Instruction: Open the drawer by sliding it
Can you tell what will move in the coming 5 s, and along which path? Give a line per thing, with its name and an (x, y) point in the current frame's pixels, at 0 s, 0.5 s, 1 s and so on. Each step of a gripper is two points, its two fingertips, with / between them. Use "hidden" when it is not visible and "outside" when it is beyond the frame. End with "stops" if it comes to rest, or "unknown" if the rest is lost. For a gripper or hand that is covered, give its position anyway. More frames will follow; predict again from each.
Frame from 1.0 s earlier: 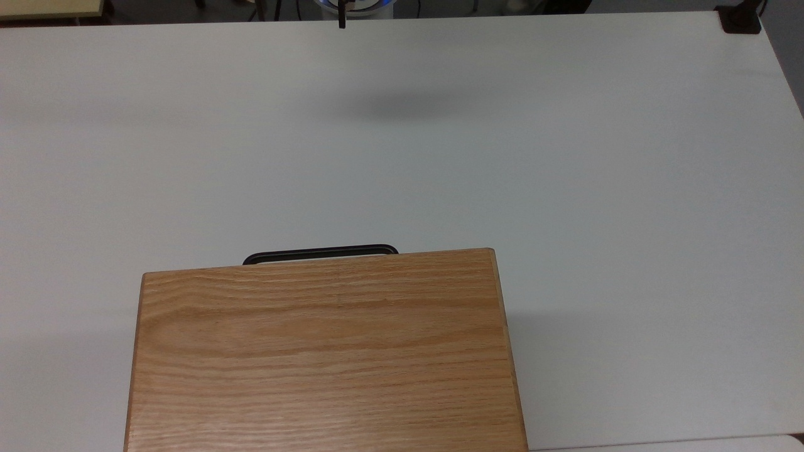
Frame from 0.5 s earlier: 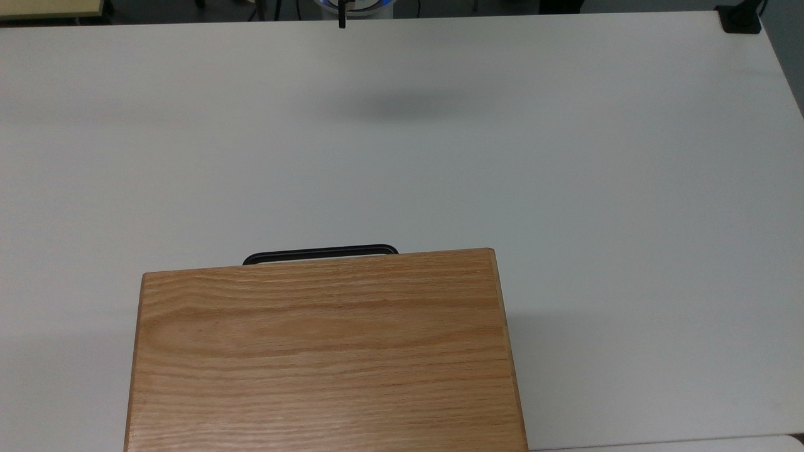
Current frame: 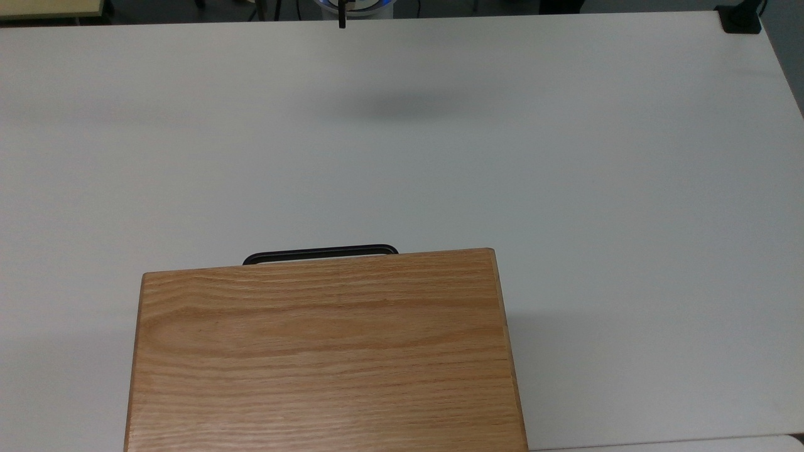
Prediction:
gripper: (269, 15)/(341, 22) (269, 15)/(341, 22) (270, 15)/(342, 22) (271, 15)/(343, 22) (272, 13)/(343, 24) (289, 12)/(356, 31) (326, 72)/(362, 109) (309, 138)/(315, 162) (284, 192)/(281, 213) (300, 219)/(298, 241) (311, 239)/(311, 259)

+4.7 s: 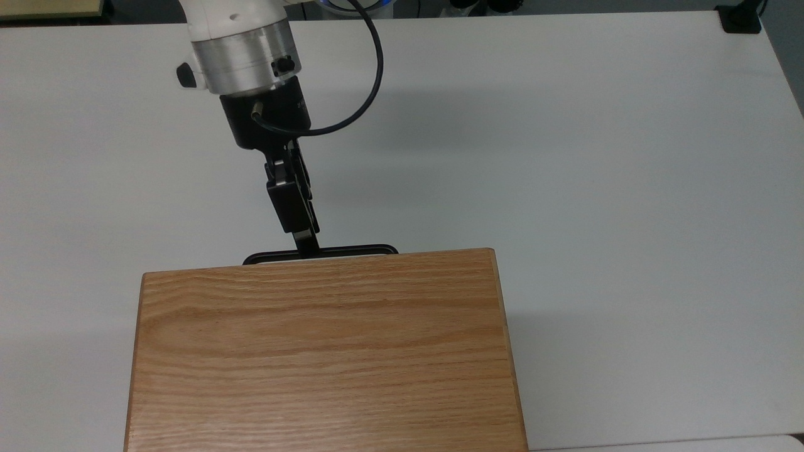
wooden drawer with black handle: (327, 360) (327, 360) (327, 360) (327, 320) (328, 261) (336, 208) (340, 180) stops
gripper: (310, 230)/(309, 252) (310, 252)/(310, 260) (310, 254)/(309, 260) (311, 209)/(312, 215) (312, 153)/(314, 161) (325, 98)/(327, 105) (328, 64)/(331, 72) (331, 29)/(348, 54) outside outside (258, 24)/(329, 29)

